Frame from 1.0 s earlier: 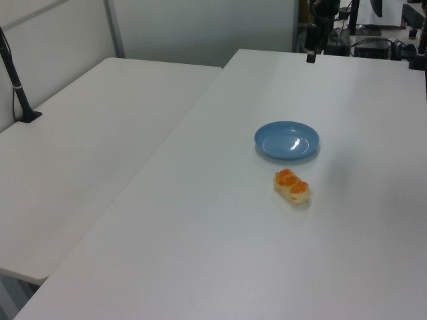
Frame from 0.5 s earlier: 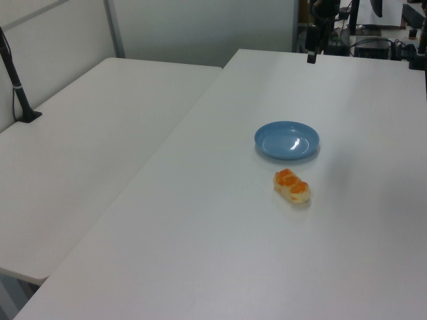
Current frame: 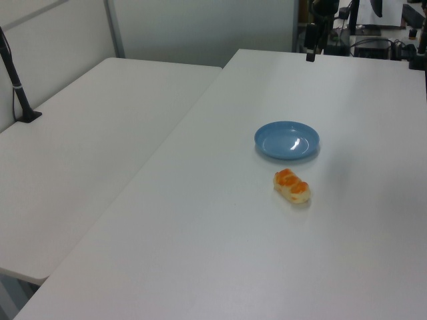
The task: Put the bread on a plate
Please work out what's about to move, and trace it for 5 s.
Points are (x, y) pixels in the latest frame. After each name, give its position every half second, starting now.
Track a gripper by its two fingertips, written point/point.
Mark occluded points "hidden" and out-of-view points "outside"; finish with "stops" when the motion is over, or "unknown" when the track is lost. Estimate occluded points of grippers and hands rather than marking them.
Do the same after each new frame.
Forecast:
bread roll: (292, 186) (292, 186) (292, 186) (292, 186) (292, 186) (292, 186) (292, 186) (290, 186) (288, 169) (289, 150) (289, 130)
gripper: (322, 50)/(311, 62) (319, 51)/(308, 62) (320, 51)/(308, 63) (322, 71)/(313, 84) (318, 105)/(304, 120) (305, 138)/(287, 153) (296, 172)/(276, 187) (295, 185)/(279, 199) (290, 168)/(280, 177) (291, 149)/(281, 158) (292, 128)/(282, 136)

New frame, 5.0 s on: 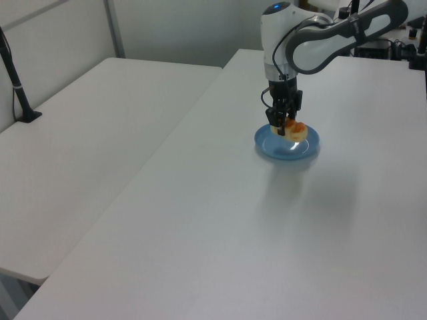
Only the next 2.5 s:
bread roll: (289, 129) (283, 132) (279, 138) stops
gripper: (292, 128)/(283, 136) (287, 133)/(277, 140) (291, 126)/(273, 139) (283, 107)/(265, 120) (305, 59)/(293, 72) (324, 44)/(317, 57)

